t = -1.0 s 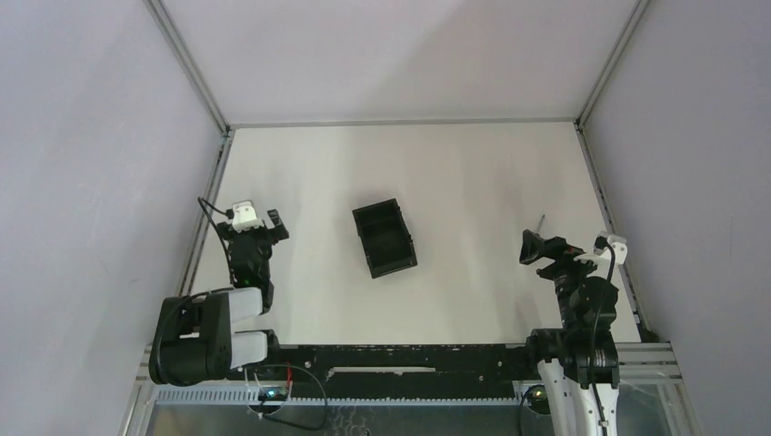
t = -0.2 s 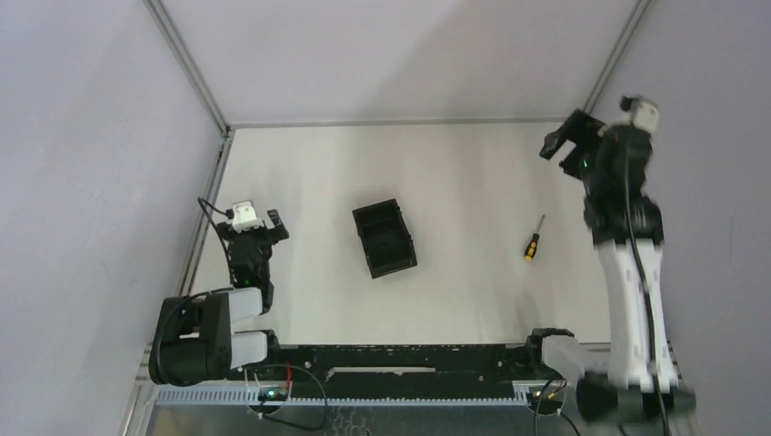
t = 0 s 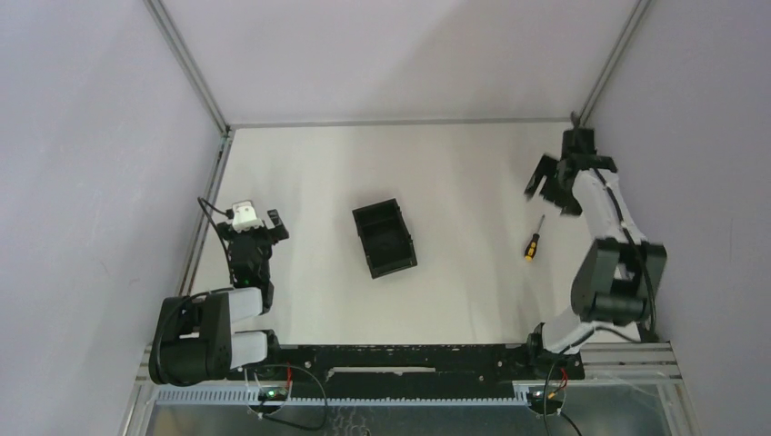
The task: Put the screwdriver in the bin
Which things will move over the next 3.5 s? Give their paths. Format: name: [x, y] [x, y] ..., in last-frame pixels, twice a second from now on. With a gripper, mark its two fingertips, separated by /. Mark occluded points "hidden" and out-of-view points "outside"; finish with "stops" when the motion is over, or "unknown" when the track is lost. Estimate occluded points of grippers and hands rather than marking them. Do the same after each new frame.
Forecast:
yellow and black screwdriver: [535, 237] [534, 237] [545, 206] [479, 203] [381, 236] [390, 243] stops
right gripper: [528, 198]/[561, 213] [528, 229]/[543, 236] [539, 210]/[547, 212] [476, 206]/[484, 205] [376, 236]/[383, 232] [384, 245]/[391, 241] [383, 234]/[400, 227] [434, 233]/[457, 231]

